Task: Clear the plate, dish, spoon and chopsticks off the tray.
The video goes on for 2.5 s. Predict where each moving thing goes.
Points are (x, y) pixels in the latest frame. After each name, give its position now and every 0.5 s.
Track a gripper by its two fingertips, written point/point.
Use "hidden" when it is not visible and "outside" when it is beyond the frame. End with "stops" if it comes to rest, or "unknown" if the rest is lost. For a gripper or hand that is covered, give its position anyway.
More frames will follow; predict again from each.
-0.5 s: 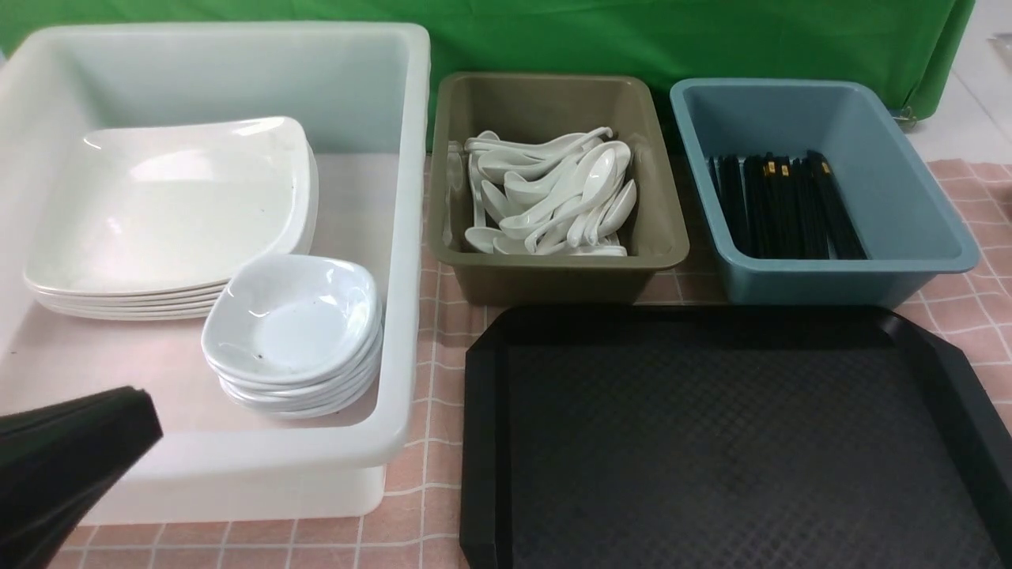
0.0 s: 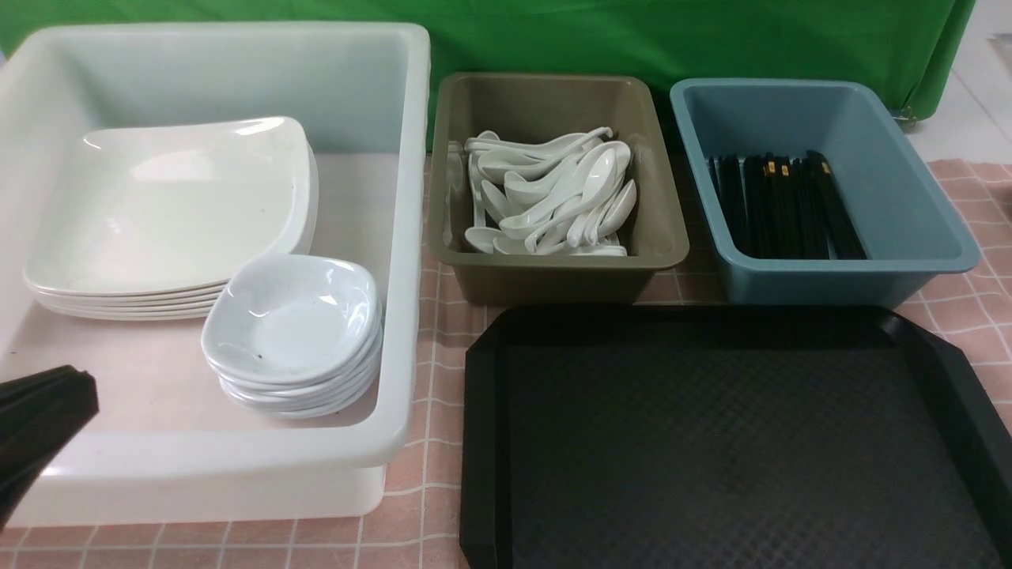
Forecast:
robot's left gripper: (77, 385)/(78, 386) outside (7, 497)/(8, 497) stops

